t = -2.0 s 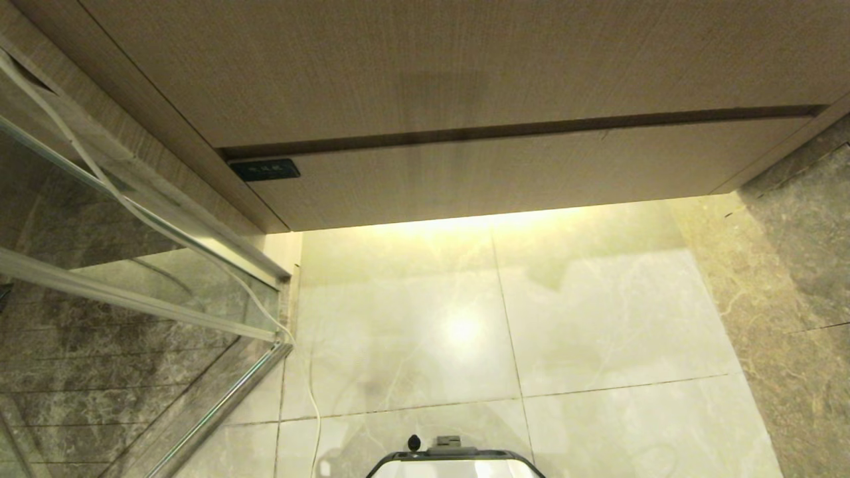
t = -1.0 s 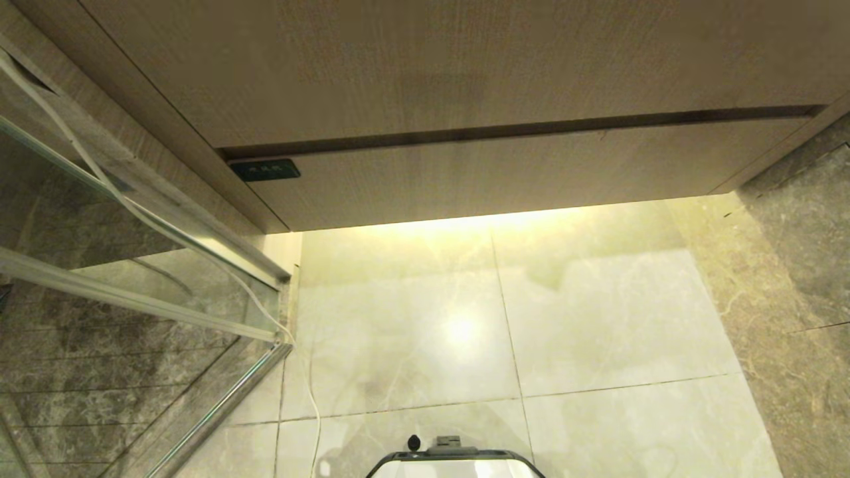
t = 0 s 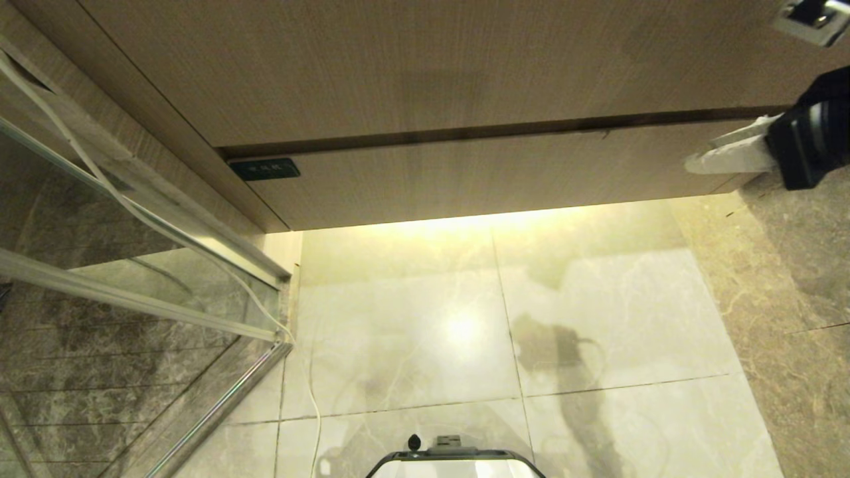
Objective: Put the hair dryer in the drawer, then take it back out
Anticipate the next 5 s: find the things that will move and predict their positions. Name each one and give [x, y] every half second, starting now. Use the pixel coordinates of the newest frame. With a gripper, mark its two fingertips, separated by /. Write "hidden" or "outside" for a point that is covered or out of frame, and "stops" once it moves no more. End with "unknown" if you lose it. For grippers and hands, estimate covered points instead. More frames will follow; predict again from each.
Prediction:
wooden drawer: [518, 170] [518, 170] [518, 170] [518, 170] [518, 170] [518, 170] [518, 170] [519, 174] [520, 185] [523, 212] [525, 225]
right gripper: [711, 142]/[685, 163] [665, 147]/[648, 197] [641, 131]/[625, 194] [633, 125]/[617, 189] [626, 124]/[609, 188] [616, 121]/[600, 183] [606, 123]/[587, 185] [614, 132]/[598, 191] [623, 151]/[609, 207] [638, 195]/[624, 241] [756, 198]/[729, 286]

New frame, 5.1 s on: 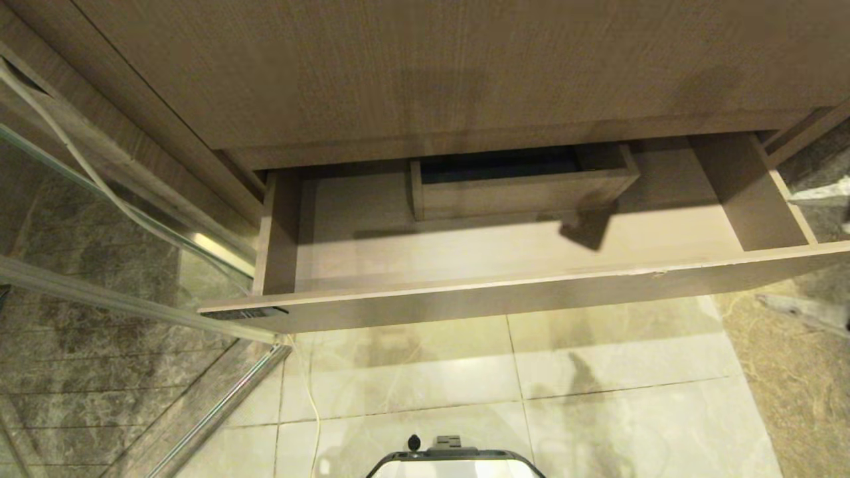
wooden drawer: [526, 228] [527, 238] [529, 247] [531, 258] [533, 267] [534, 270] [534, 270] [540, 275] [573, 292] [614, 326] [607, 322]

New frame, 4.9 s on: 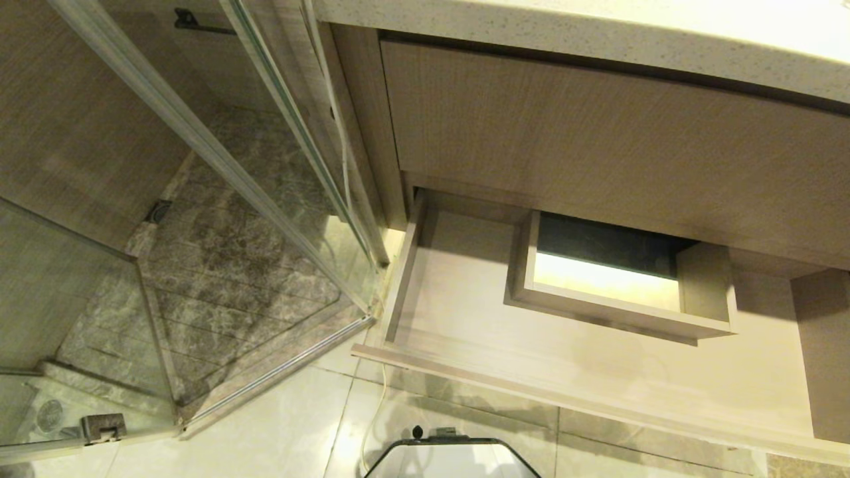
wooden drawer: [616, 328] [582, 306] [545, 296] [538, 296] [584, 325] [640, 362] [651, 368] [617, 348] [568, 320] [545, 314] [551, 343]
white hair dryer: hidden [836, 3] [778, 4] [764, 8] [823, 69] hidden hidden [837, 119] [764, 94] [718, 84] [738, 117]

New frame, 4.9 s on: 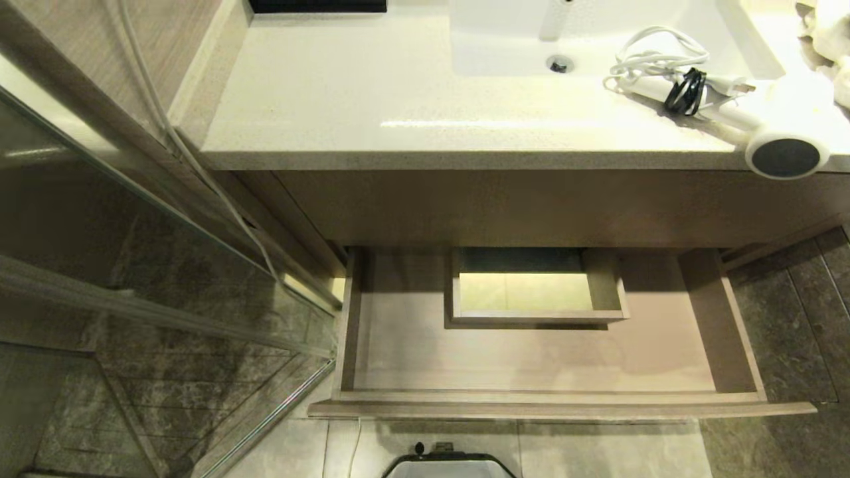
wooden drawer: [550, 333] [555, 369] [558, 401] [559, 411] stops
white hair dryer: [730, 105] [760, 152] [788, 200] [796, 215] stops
right gripper: outside outside outside outside outside outside outside [841, 174]/[797, 224] [835, 181]/[795, 239] [812, 189]/[768, 257] [802, 200]/[758, 254]

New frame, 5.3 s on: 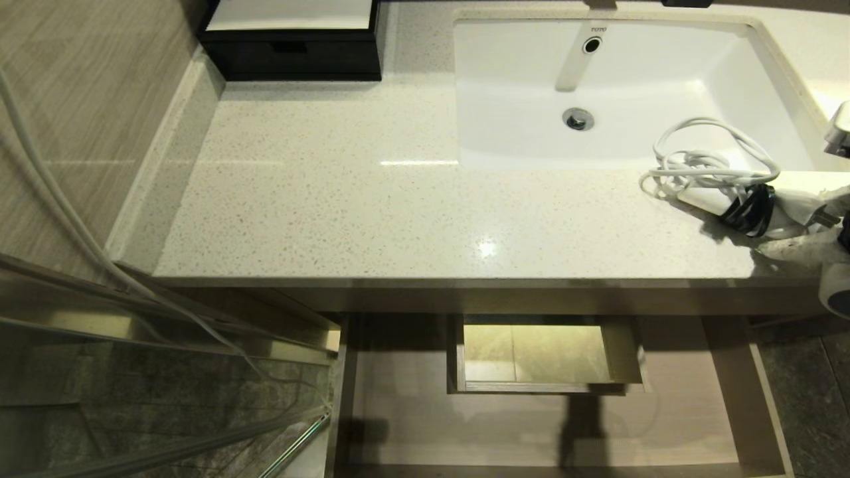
wooden drawer: [559, 412] [559, 412] [559, 412] [559, 410] [558, 400] [553, 365] [548, 330] [542, 296] [543, 279] [550, 269] [559, 260]
white hair dryer: [796, 218] [802, 208] [822, 197] [836, 195] [842, 199] [843, 207] [844, 215] [846, 223] [847, 234] [847, 249] [847, 263]
right gripper: [798, 206]/[756, 250] [808, 203]/[772, 242] [830, 196]/[795, 232] [844, 197]/[811, 231] [849, 202]/[818, 235] outside outside outside outside outside outside

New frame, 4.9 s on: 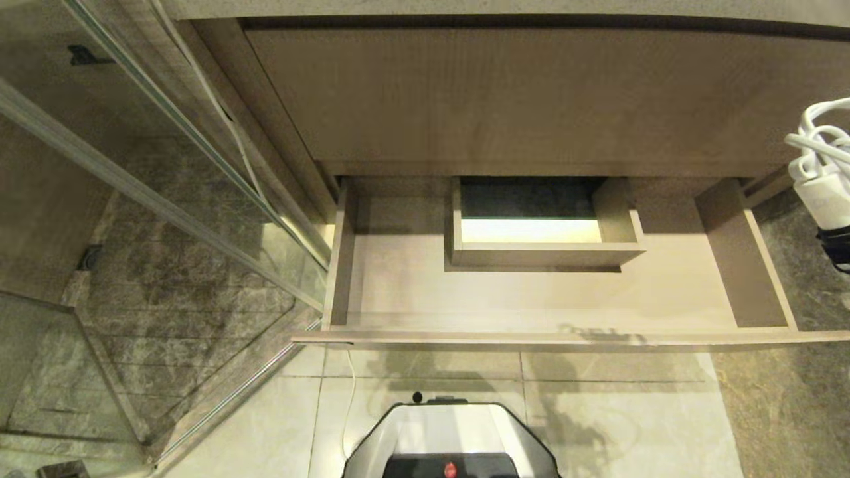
wooden drawer: [558, 262] [564, 255] [576, 263] [578, 268] stops
white hair dryer: [847, 263] [847, 265] [847, 276] [847, 263] [848, 253] [843, 265] [823, 257] [798, 245] [780, 242] [747, 251] [740, 254]
right gripper: outside outside outside outside outside [845, 244]/[824, 265] [814, 237]/[788, 260] [787, 226]/[761, 246] [772, 221]/[744, 242] [772, 196]/[743, 238] [790, 182]/[753, 232]

